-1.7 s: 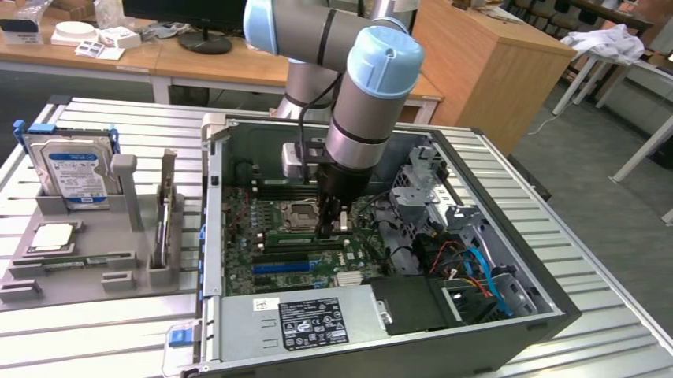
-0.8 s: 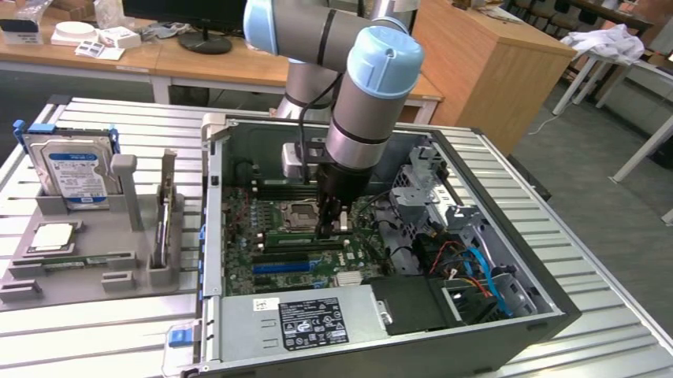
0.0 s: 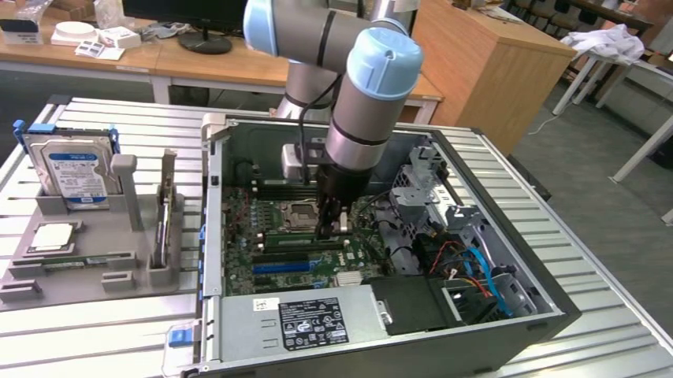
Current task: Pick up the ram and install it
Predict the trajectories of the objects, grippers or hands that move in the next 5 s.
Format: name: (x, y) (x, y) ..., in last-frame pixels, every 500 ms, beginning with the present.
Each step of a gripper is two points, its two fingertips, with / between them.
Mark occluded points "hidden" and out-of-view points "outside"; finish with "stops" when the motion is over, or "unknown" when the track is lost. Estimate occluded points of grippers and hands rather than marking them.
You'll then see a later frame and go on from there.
gripper: (321, 237)/(321, 238) (320, 238)/(321, 239) (320, 238)/(321, 239) (320, 235)/(321, 242) (319, 232)/(322, 245) (319, 232)/(322, 245) (320, 230)/(322, 243) (321, 224)/(324, 238) (323, 218)/(326, 231) (325, 211)/(328, 224) (327, 205)/(330, 218)

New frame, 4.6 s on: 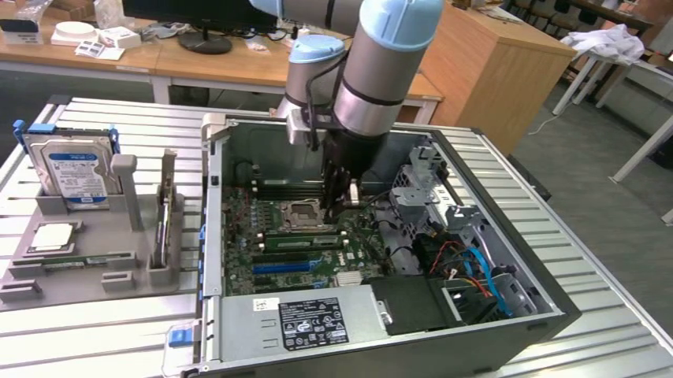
gripper: (325, 210)/(329, 223) (327, 204)/(330, 217) (328, 199)/(332, 213) (329, 196)/(333, 210) (330, 193)/(334, 206) (331, 190)/(335, 203) (332, 187)/(336, 200) (333, 183)/(337, 197) (334, 180)/(338, 193) stops

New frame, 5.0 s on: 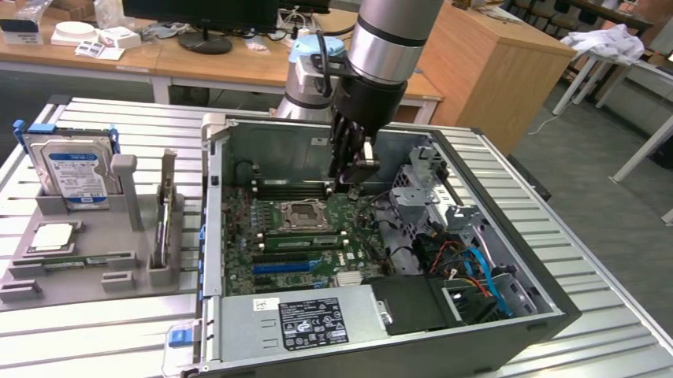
gripper: (334, 177)/(339, 191) (334, 177)/(339, 191) (335, 179)/(338, 189) (336, 184)/(336, 184) (336, 184)/(336, 184) (336, 184)/(336, 184) (340, 184)/(340, 184) (348, 184)/(348, 184) (354, 184)/(355, 184) stops

